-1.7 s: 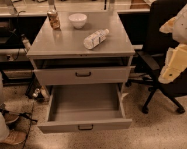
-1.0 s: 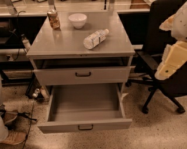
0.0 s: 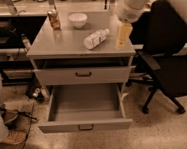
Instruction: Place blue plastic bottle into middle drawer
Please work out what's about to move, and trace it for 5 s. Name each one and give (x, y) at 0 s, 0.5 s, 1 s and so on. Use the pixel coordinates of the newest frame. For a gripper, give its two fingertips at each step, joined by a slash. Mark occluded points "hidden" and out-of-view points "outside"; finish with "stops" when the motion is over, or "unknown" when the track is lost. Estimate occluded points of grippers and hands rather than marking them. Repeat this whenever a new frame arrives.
clear plastic bottle with blue and white label: (96, 39) (96, 39) (96, 39) (96, 39) (96, 39) (96, 39) (96, 39) (96, 39) (97, 39) (99, 38) (105, 39)
robot gripper with yellow fingers: (119, 48)/(114, 12) (115, 49)/(109, 15) (111, 50)/(103, 19) (109, 51)/(99, 22) (108, 52)/(97, 25) (108, 50)/(95, 24) (107, 49)/(94, 26) (103, 47)/(93, 30) (101, 44)/(94, 33) (103, 44)/(97, 34) (109, 44)/(103, 34)

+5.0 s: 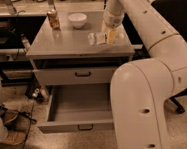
clear plastic bottle with blue and white label: (105, 39) (106, 46) (105, 51) (105, 54) (101, 67) (96, 82) (92, 94) (93, 97) (93, 104) (93, 105) (92, 107)
robot gripper with yellow fingers: (109, 44)/(103, 34) (108, 53)/(105, 42) (107, 59)/(105, 47) (106, 62)/(104, 51) (102, 74)/(102, 63) (96, 90)/(98, 79) (91, 102)/(93, 92) (91, 105)/(94, 94) (91, 111)/(94, 101) (90, 111)/(93, 102) (90, 113)/(93, 104)

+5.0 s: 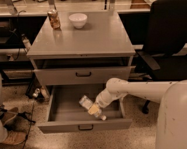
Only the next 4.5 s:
clear plastic bottle with blue and white label: (92, 107) (91, 105) (89, 103) (88, 103) (88, 105) (89, 105) (90, 106) (90, 104) (89, 103) (88, 104)
robot gripper with yellow fingers: (90, 113)/(93, 104) (88, 111)/(91, 103) (87, 109)/(90, 101) (86, 108)/(88, 100) (85, 109)/(88, 102) (86, 110)/(89, 103) (87, 110)/(90, 103) (86, 112)/(90, 101) (89, 112)/(93, 98) (94, 111)/(98, 98)

